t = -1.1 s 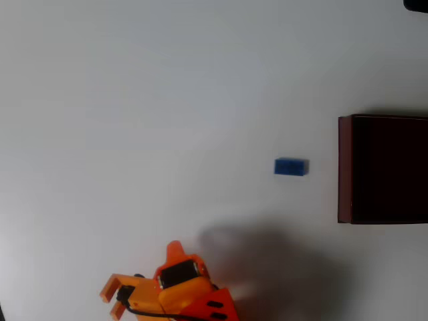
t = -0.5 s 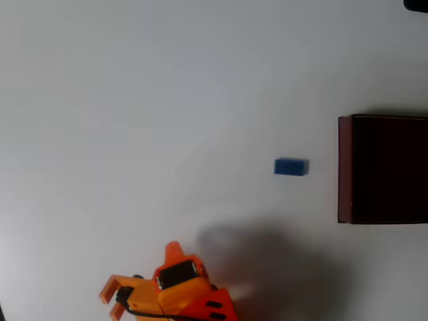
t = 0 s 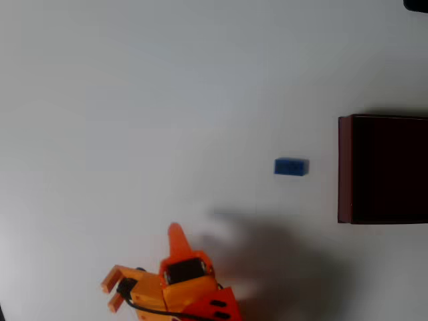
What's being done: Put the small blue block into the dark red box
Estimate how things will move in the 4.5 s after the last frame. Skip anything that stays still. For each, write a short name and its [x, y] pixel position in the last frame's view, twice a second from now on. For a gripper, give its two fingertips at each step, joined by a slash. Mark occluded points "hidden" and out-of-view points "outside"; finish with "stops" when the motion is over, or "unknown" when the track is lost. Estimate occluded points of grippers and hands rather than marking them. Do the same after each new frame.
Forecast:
small blue block: [290, 167] [290, 167] hidden hidden hidden hidden hidden hidden [374, 172] [374, 172]
gripper: [181, 243]/[177, 229] [206, 218]/[203, 193] [259, 187]/[259, 161] [278, 177]/[278, 152] [288, 180]/[290, 155] [296, 183]/[297, 173] [325, 186]/[328, 179] [389, 186]/[394, 179] [358, 191]/[373, 169] [225, 214]/[225, 214]

